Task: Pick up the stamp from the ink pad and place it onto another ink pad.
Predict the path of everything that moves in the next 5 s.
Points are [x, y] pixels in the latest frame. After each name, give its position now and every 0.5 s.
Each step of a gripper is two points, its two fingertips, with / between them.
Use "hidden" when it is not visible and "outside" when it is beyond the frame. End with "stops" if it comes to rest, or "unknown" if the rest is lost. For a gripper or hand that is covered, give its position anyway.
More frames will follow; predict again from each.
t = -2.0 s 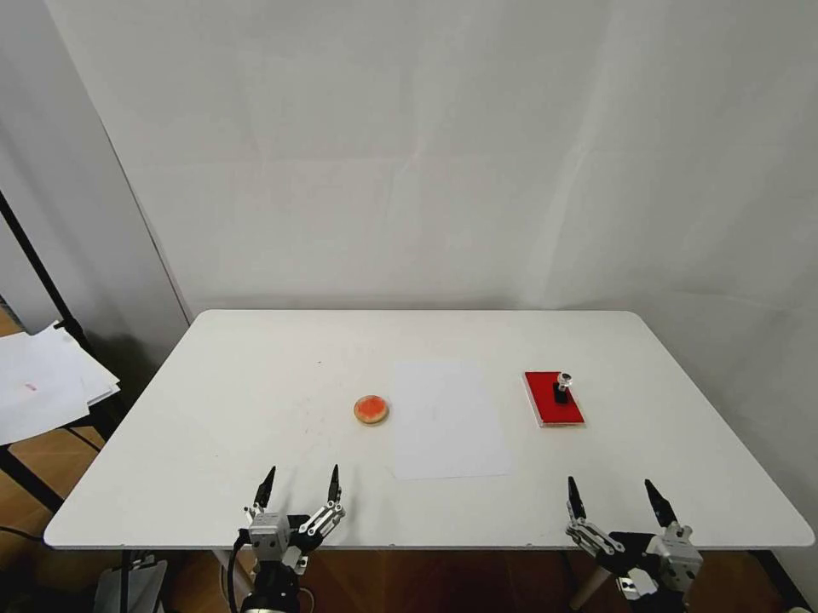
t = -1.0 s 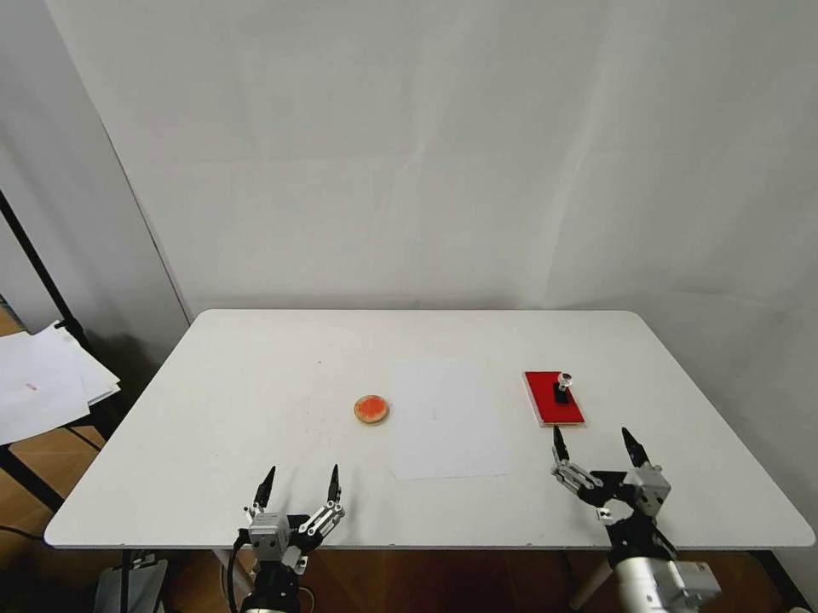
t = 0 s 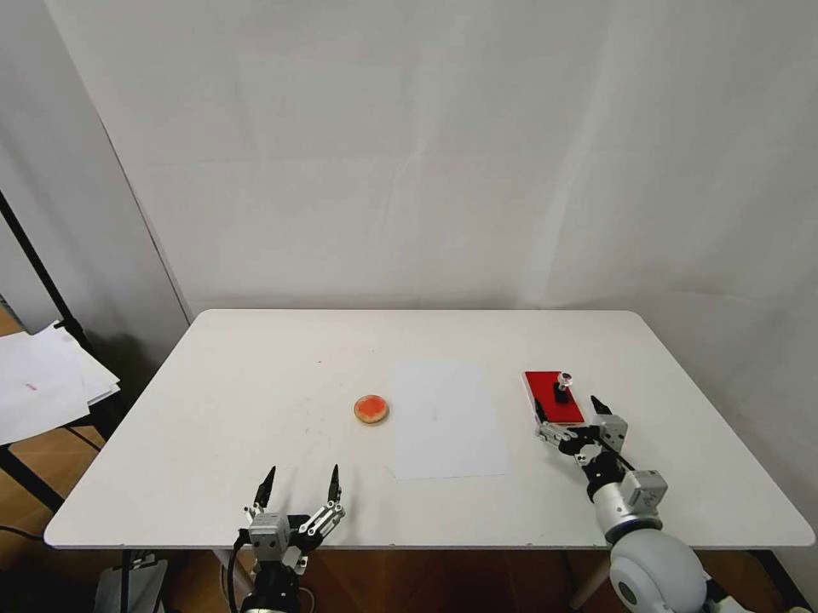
black stamp with silver top: [562, 388] [562, 388] [562, 388] [562, 388] [546, 388] [529, 387] [500, 402] [464, 430] [444, 434] [419, 424] [393, 414]
robot's right gripper: [594, 395]/[540, 396] [589, 374]/[536, 376] [585, 377]/[534, 377] [578, 379]/[544, 379] [564, 378]/[557, 378] [554, 369]/[550, 369] [495, 399]/[490, 400] [461, 415]/[457, 416] [450, 438]/[446, 439] [449, 397]/[444, 398] [411, 385]/[407, 387]

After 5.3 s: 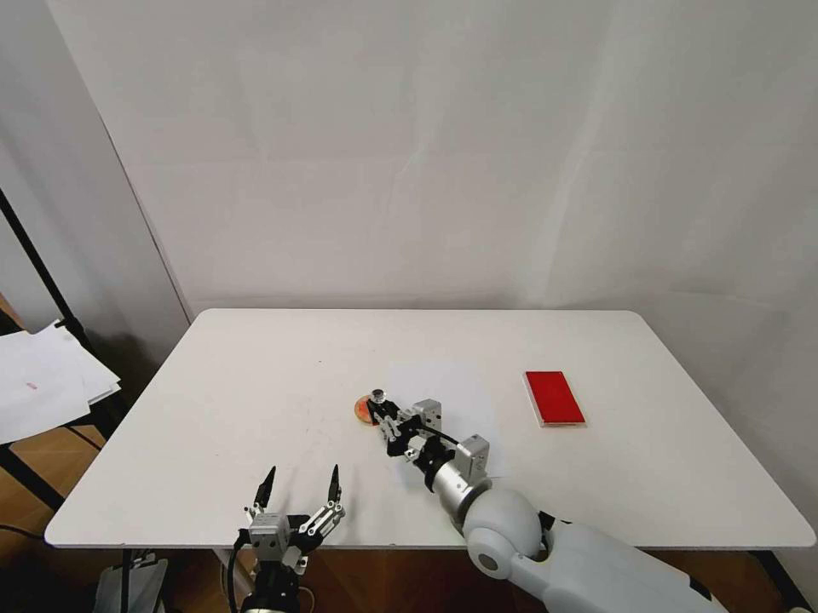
black stamp with silver top: [378, 407] [366, 400] [358, 394] [366, 395] [368, 398] stops
robot's right gripper: [375, 396]/[371, 397] [350, 385]/[346, 386] [358, 381]/[354, 383] [365, 385]/[361, 387] [366, 388]/[363, 390] [371, 388]/[367, 389] [375, 388]/[372, 389] [387, 384]/[360, 393] [401, 381]/[355, 394] [482, 385]/[434, 393] [592, 410]/[531, 413]

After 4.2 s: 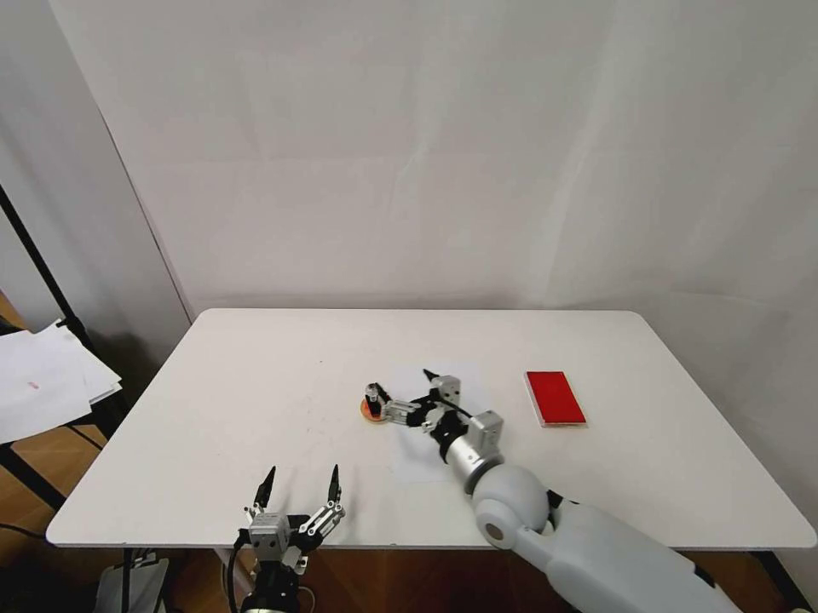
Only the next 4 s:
robot's right gripper: [423, 368]/[376, 381] [532, 388]/[479, 394] [602, 432]/[539, 433] [601, 457]/[536, 458] [602, 470]/[537, 468] [603, 475]/[539, 472] [607, 470]/[544, 466] stops

